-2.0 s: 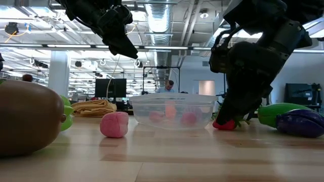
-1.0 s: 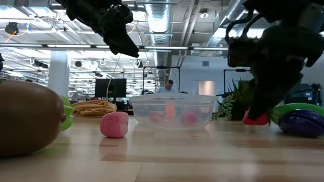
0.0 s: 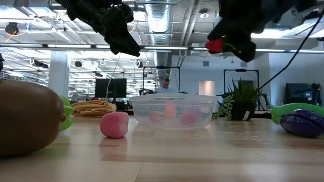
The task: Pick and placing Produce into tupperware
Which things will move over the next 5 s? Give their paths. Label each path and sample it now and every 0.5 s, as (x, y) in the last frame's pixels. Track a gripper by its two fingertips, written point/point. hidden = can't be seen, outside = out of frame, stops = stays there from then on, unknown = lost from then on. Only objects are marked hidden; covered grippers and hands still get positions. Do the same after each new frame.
red toy strawberry: (216, 45) (198, 48) (178, 69) (166, 95) (163, 115) stops
robot's left gripper: (139, 55)/(140, 50) (139, 54)/(140, 50) (141, 52)/(142, 47) (142, 52)/(142, 47) (142, 52)/(142, 47) (142, 51)/(142, 46) (142, 51)/(142, 46) (142, 50)/(142, 43) (139, 53)/(139, 45) (154, 74)/(155, 73) (162, 82)/(164, 81)
robot's right gripper: (209, 39)/(210, 52) (190, 38)/(193, 49) (167, 65)/(171, 75) (156, 83)/(162, 91) (156, 82)/(163, 93) (171, 46)/(175, 60) (211, 24)/(211, 38) (242, 22)/(239, 36) (260, 24)/(256, 37) (263, 28)/(260, 40) (265, 31)/(262, 42)

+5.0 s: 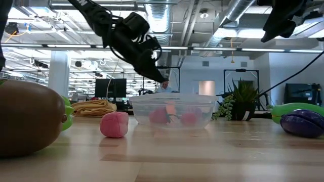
toy orange: (171, 111) (171, 111) (171, 111) (171, 111) (171, 111) (171, 111) (171, 111) (171, 111) (171, 111) (171, 111) (172, 97)
robot's left gripper: (162, 82)/(164, 81) (166, 92)/(166, 91) (168, 100)/(166, 100) (169, 106)/(168, 107) (170, 106)/(169, 106) (172, 105)/(171, 105) (172, 113)/(172, 113) (169, 114)/(168, 115) (170, 114)/(169, 115) (170, 114)/(169, 115) (176, 102)/(175, 102)
robot's right gripper: (265, 31)/(262, 42) (263, 30)/(262, 42) (259, 30)/(259, 41) (257, 28)/(256, 39) stops

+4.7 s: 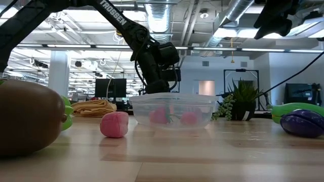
toy orange: (171, 111) (173, 88) (174, 71) (168, 75) (162, 79) (166, 86) (172, 103) (180, 110) stops
robot's left gripper: (170, 113)/(169, 114) (179, 91)/(179, 89) (177, 74)/(176, 67) (178, 69)/(174, 58) (167, 84)/(161, 73) (167, 97)/(163, 88) (174, 97)/(170, 86) (173, 97)/(169, 86) (160, 84)/(156, 70) (148, 57)/(143, 42) (126, 29)/(125, 19)
robot's right gripper: (255, 28)/(255, 39) (255, 28)/(255, 39) (254, 28)/(254, 39) (250, 29)/(250, 39) (249, 34)/(249, 44) (249, 32)/(248, 42) (248, 31)/(248, 42) (248, 31)/(248, 42) (246, 28)/(246, 40) (236, 38)/(237, 48) (210, 57)/(216, 63)

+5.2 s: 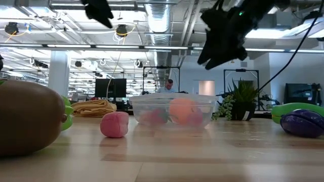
robot's left gripper: (111, 28)/(112, 19) (89, 32)/(92, 19) (90, 33)/(93, 20) (94, 35)/(98, 24) (98, 37)/(102, 26) stops
robot's right gripper: (198, 64)/(206, 69) (179, 69)/(189, 77) (184, 73)/(196, 78) (189, 82)/(204, 88) (185, 99)/(203, 103) (183, 98)/(201, 103) (182, 108)/(200, 113) (181, 107)/(199, 112) (177, 105)/(196, 110) (178, 106)/(196, 111) (179, 111)/(197, 115)

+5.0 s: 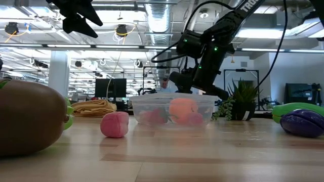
purple striped toy onion: (193, 113) (193, 113) (193, 113) (191, 111) (181, 100) (175, 87) (172, 77) (170, 66) (165, 63) (164, 62) (163, 71)
robot's right gripper: (179, 111)/(197, 115) (179, 111)/(196, 115) (180, 111)/(196, 115) (180, 111)/(195, 115) (171, 97)/(186, 102) (166, 82)/(180, 87) (167, 71)/(180, 76) (164, 63)/(177, 71) (159, 59)/(172, 69) (158, 58)/(172, 66) (155, 69)/(171, 76)

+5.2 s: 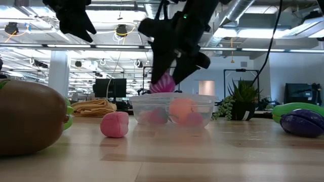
purple striped toy onion: (163, 85) (160, 86) (163, 92) (163, 102) (163, 105) (162, 106) (162, 107) stops
robot's left gripper: (93, 41)/(96, 34) (92, 42)/(95, 37) (91, 42)/(96, 38) (91, 42)/(96, 38) (91, 42)/(96, 38) (91, 42)/(96, 38) (81, 52)/(83, 48) (79, 57)/(82, 54) (58, 80)/(55, 72) (29, 83)/(24, 73) (27, 97)/(17, 92)
robot's right gripper: (154, 82)/(171, 87) (151, 83)/(169, 88) (154, 85)/(171, 89) (153, 97)/(171, 101) (153, 98)/(171, 101) (150, 92)/(172, 97) (171, 48)/(183, 53) (229, 53)/(239, 45) (262, 23)/(268, 31) (284, 2)/(280, 21) outside/(278, 16)

